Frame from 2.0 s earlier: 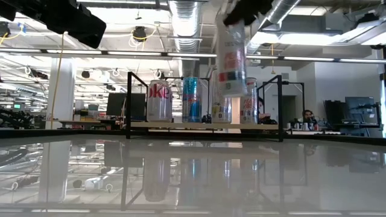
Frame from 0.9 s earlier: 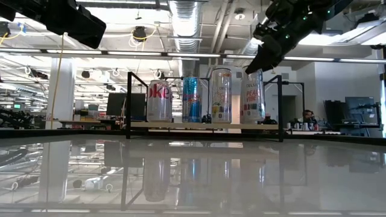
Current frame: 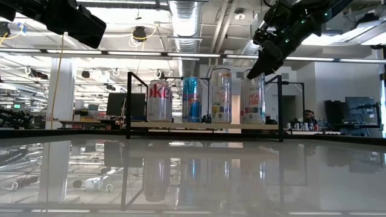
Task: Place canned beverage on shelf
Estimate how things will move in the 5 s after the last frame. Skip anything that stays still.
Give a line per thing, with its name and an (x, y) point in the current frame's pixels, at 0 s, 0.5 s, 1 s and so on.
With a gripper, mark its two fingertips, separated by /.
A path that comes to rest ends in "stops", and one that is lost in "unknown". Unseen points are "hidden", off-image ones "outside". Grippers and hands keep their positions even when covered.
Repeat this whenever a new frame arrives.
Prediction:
robot's left gripper: (103, 28)/(103, 28) (103, 28)/(103, 28) (107, 24)/(107, 24) outside (91, 21)/(91, 21) (92, 56)/(92, 56) (90, 52)/(90, 52) stops
robot's right gripper: (246, 77)/(249, 80) (244, 71)/(247, 74) (248, 46)/(249, 52) (279, 8)/(276, 15) (282, 50)/(281, 51) (289, 73)/(289, 74) (290, 81)/(289, 82) stops

